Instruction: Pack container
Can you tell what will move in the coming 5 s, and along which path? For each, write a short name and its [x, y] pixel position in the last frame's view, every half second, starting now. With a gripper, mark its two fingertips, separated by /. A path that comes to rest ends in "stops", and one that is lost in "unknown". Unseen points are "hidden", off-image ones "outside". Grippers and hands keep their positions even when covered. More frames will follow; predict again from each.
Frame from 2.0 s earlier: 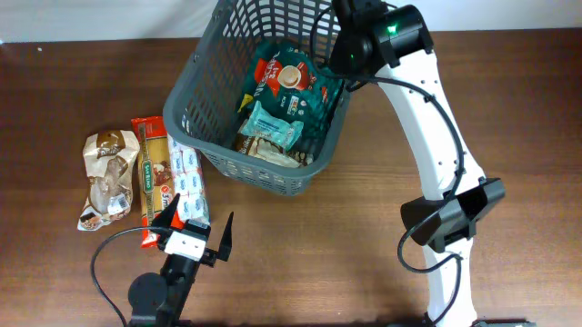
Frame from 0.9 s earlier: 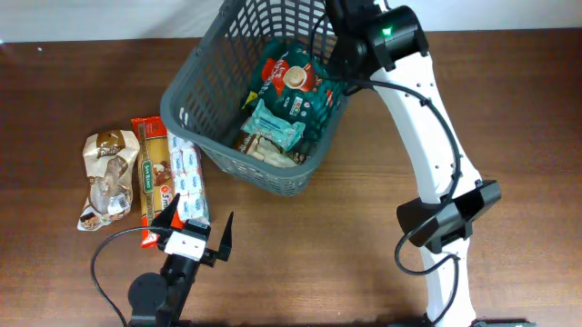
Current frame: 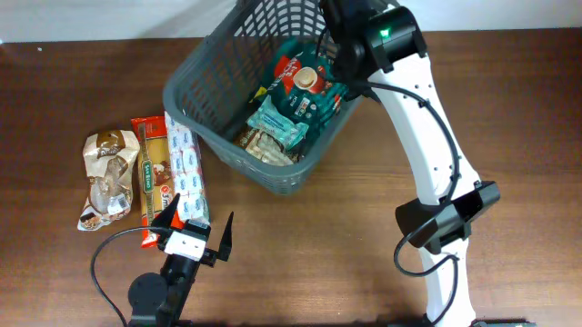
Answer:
grey plastic basket: [280, 78] [311, 60] [306, 60] [304, 59] stops
green coffee bag: [301, 89] [329, 74] [323, 74] hidden hidden hidden [326, 73] stops
small teal packet: [277, 123] [291, 96] [285, 94] [282, 91] stops
beige and brown food pouch: [266, 147] [264, 114] [254, 106] [251, 101] [249, 96] stops
robot's right gripper: [366, 78]/[368, 80] [374, 83]/[375, 85] [352, 88]/[353, 91] [344, 93]/[344, 95] [337, 83]/[337, 85] [333, 86]/[333, 89] [322, 66]/[324, 108] [310, 42]/[321, 87] [328, 35]/[390, 45] [459, 14]/[526, 25] [398, 55]/[442, 57]

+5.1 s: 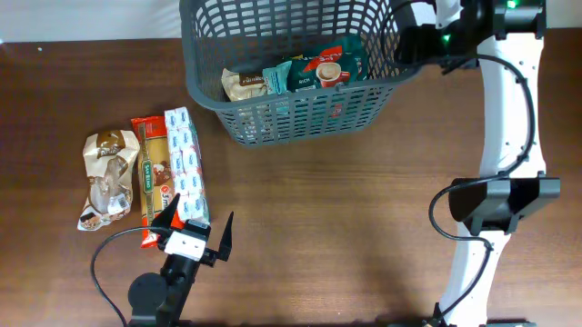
robot's left gripper: [182, 196]/[230, 211] [182, 196]/[230, 211] [182, 196]/[230, 211] [182, 196]/[230, 211] [182, 196]/[230, 211] [182, 196]/[230, 211] [184, 195]/[232, 212] [150, 201]/[201, 198] [140, 152]/[193, 148] [181, 173]/[220, 171] [168, 188]/[209, 178]
robot's right gripper: [396, 57]/[440, 59] [378, 70]/[413, 69] [375, 77]/[412, 75] [377, 75]/[418, 73] [390, 55]/[443, 51] [542, 49]/outside [580, 58]/outside stops

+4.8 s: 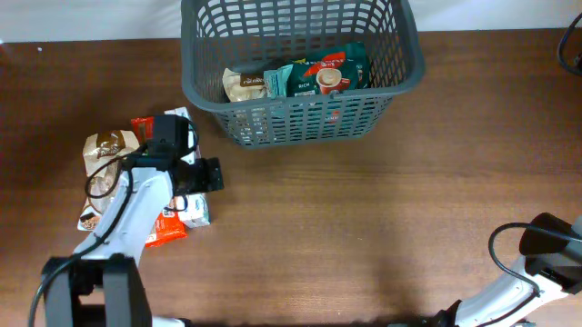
white and blue tissue multipack: [186, 166] [186, 165] [141, 103] hidden [311, 27] [311, 47] [292, 52] [287, 53] stops
robot's left gripper: [175, 186]/[217, 177] [187, 183]/[189, 183] [155, 137]/[160, 136] [156, 28]/[163, 30] [260, 28]/[263, 34] [277, 44]/[279, 52] outside/[256, 23] [107, 101]/[167, 104] [125, 150]/[174, 140] [139, 186]/[181, 175] [160, 182]/[165, 180]

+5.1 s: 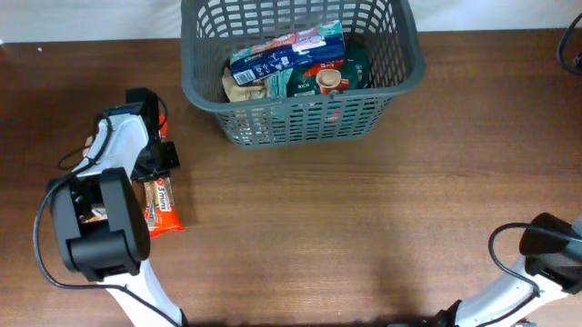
orange spaghetti packet: [156, 175] [127, 110] [80, 23] hidden [298, 58] [295, 69] [294, 76] stops
beige and brown food pouch: [108, 179] [108, 179] [108, 179] [108, 179] [108, 179] [108, 179] [110, 178] [116, 177] [121, 176] [99, 146] [76, 115]
robot's left gripper: [160, 179]/[162, 178] [148, 139]/[151, 138] outside outside [286, 20]/[300, 56] outside [47, 103]/[109, 96] [83, 163]/[129, 154] [102, 174]/[134, 169] [118, 170]/[119, 170] [71, 92]/[71, 92]

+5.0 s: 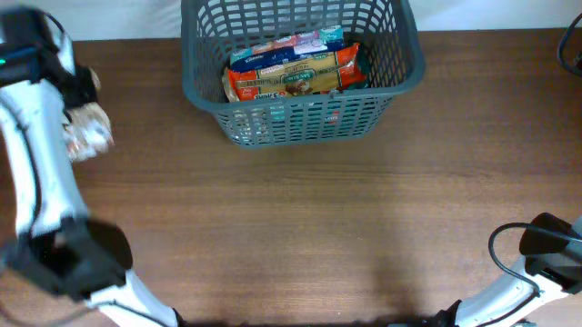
beige and brown food pouch: [76, 115] hidden hidden [284, 61] stops
robot's left gripper: [71, 92]/[71, 92] outside [279, 29]/[279, 29] outside/[279, 35] [41, 9]/[120, 13] [24, 45]/[97, 39] stops
robot's right gripper: [579, 57]/outside [579, 57]/outside [579, 57]/outside [579, 57]/outside [579, 57]/outside [579, 57]/outside [510, 50]/[573, 65] [464, 139]/[529, 138] [431, 209]/[480, 214] [423, 216]/[469, 220] [423, 216]/[469, 220]

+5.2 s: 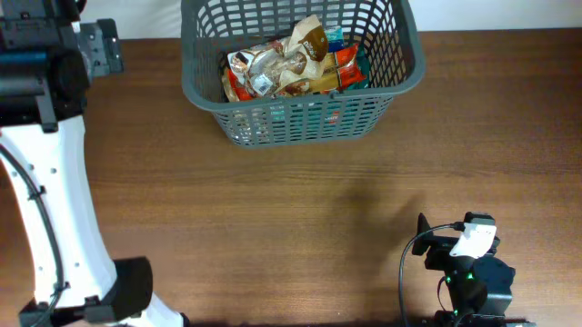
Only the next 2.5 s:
robot's left gripper: [24, 48]/[97, 42] [39, 111]/[110, 92] [123, 201]/[177, 192] [144, 214]/[193, 208] stops

